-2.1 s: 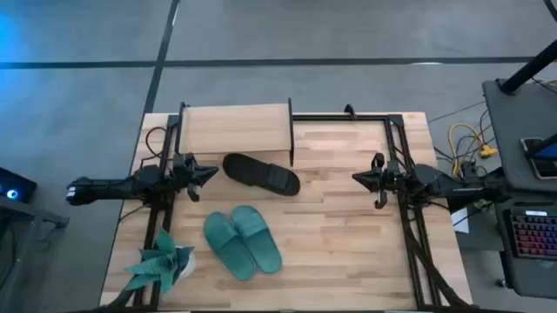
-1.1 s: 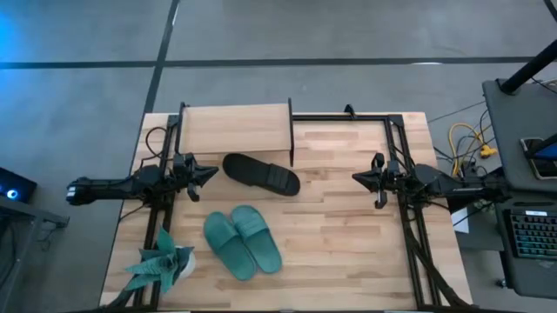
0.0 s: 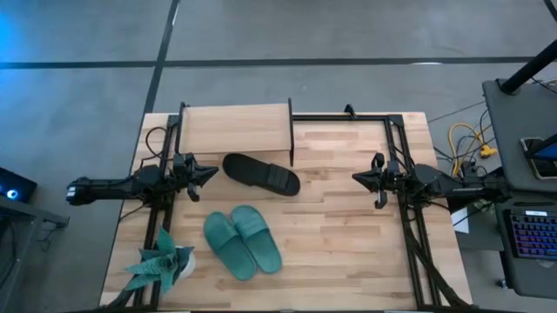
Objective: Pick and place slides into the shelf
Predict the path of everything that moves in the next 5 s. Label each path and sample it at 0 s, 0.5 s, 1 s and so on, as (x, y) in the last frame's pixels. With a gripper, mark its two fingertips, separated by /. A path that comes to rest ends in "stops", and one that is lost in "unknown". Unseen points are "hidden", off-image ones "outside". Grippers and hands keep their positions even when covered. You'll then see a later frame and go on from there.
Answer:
robot's right gripper: (352, 176)/(352, 176) (352, 176)/(352, 176) (352, 176)/(352, 176) (352, 176)/(352, 176) (352, 176)/(352, 176) (352, 176)/(352, 176) (352, 176)/(352, 176) (352, 176)/(352, 176) (356, 172)/(356, 172) (378, 168)/(378, 168) (339, 176)/(339, 176)

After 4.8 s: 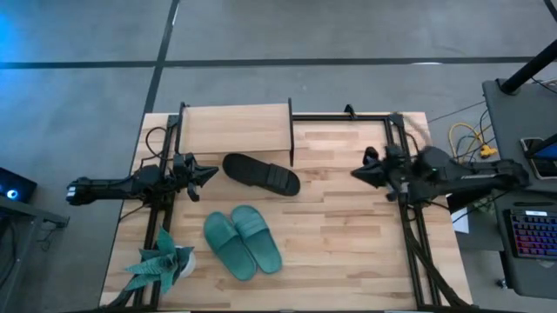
robot's left gripper: (218, 170)/(218, 170) (218, 170)/(218, 170) (215, 165)/(215, 165) (195, 145)/(195, 145) (220, 159)/(220, 159) (223, 173)/(223, 173) (220, 177)/(226, 179) (222, 180)/(230, 177) (223, 174)/(229, 171) (228, 169)/(233, 166) (237, 168)/(239, 167)
robot's right gripper: (348, 175)/(348, 175) (329, 162)/(329, 162) (323, 128)/(323, 128) (303, 125)/(303, 125) (305, 127)/(305, 127) (309, 138)/(309, 138) (317, 149)/(321, 146) (320, 153)/(328, 146) stops

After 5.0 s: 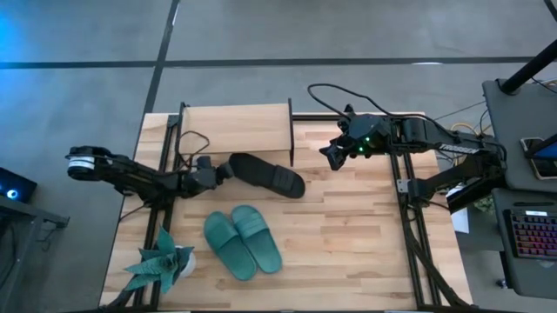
black slide sandal: (267, 175) (271, 174) (275, 173) (240, 118) (249, 123) (247, 129) (244, 126) (239, 128) (240, 133) stops
black slide sandal: (268, 177) (276, 184) (284, 191) (274, 190) stops
robot's left gripper: (237, 168)/(239, 167) (251, 167)/(251, 167) (251, 154)/(252, 156) (233, 116)/(234, 117) (258, 126)/(258, 128) (247, 131)/(248, 133) (251, 143)/(252, 145) (246, 131)/(247, 133) (254, 139)/(259, 147) (251, 129)/(258, 139) (219, 102)/(220, 102)
robot's right gripper: (320, 151)/(329, 143) (322, 151)/(331, 144) (327, 150)/(335, 143) (330, 148)/(339, 140) (333, 149)/(342, 142) (334, 150)/(343, 142) (333, 153)/(341, 144) (333, 152)/(340, 142) (333, 151)/(341, 142) (332, 155)/(339, 146) (306, 157)/(310, 153)

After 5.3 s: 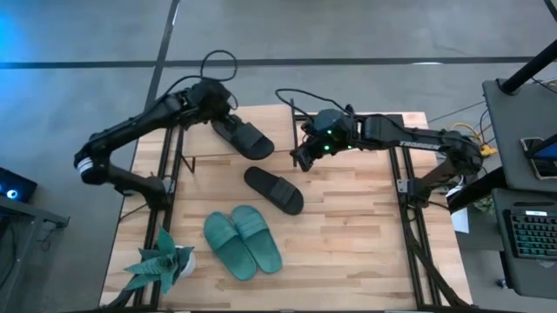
robot's left gripper: (227, 104)/(227, 104) (231, 108)/(231, 108) (231, 111)/(231, 111) (224, 114)/(224, 114) (221, 114)/(221, 114) (224, 118)/(224, 118) (219, 121)/(219, 121) (211, 119)/(211, 119) (209, 120)/(209, 120) (209, 125)/(209, 125) (208, 118)/(208, 118)
robot's right gripper: (289, 153)/(290, 152) (278, 157)/(278, 157) (273, 162)/(273, 162) (270, 153)/(270, 153) (271, 130)/(271, 129) (269, 128)/(270, 127) (256, 128)/(262, 126) (249, 131)/(256, 128) (250, 126)/(252, 125) (251, 123)/(251, 123) (263, 117)/(263, 117)

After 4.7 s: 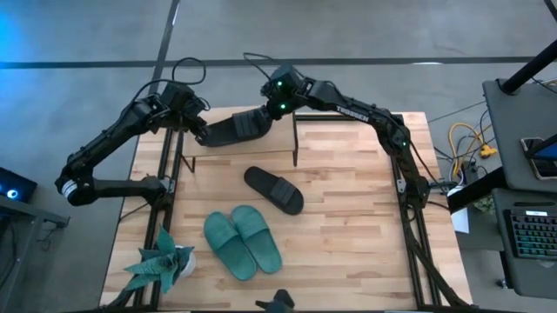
black slide sandal: (235, 129) (248, 131) (254, 131) (256, 127) stops
robot's left gripper: (206, 121)/(206, 122) (214, 116)/(214, 116) (229, 123)/(229, 123) (229, 123)/(229, 123) (228, 124)/(228, 124) (230, 126)/(230, 126) (233, 134)/(233, 134) (246, 139)/(246, 139) (238, 133)/(238, 133) (242, 139)/(242, 139) (246, 144)/(247, 144)
robot's right gripper: (255, 119)/(255, 119) (269, 121)/(269, 121) (271, 123)/(271, 123) (270, 107)/(270, 107) (280, 125)/(281, 124) (275, 137)/(276, 136) (272, 134)/(273, 133) (271, 129)/(272, 128) (275, 130)/(276, 129) (273, 122)/(274, 121) (272, 125)/(273, 123)

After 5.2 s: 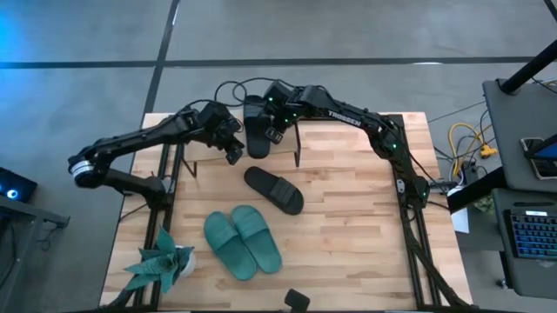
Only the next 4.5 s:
robot's left gripper: (244, 145)/(245, 145) (230, 145)/(230, 145) (219, 167)/(219, 167) (213, 162)/(213, 162) (220, 159)/(220, 159) (220, 154)/(220, 154) (228, 153)/(228, 153) (238, 170)/(238, 171) (261, 183)/(265, 187) (272, 187)/(277, 192)
robot's right gripper: (274, 127)/(275, 126) (279, 143)/(279, 141) (283, 142)/(283, 140) (288, 141)/(289, 139) (292, 143)/(293, 141) (293, 143)/(294, 142) (290, 132)/(291, 130) (315, 131)/(317, 126) (342, 130)/(347, 118) (361, 138)/(366, 127)

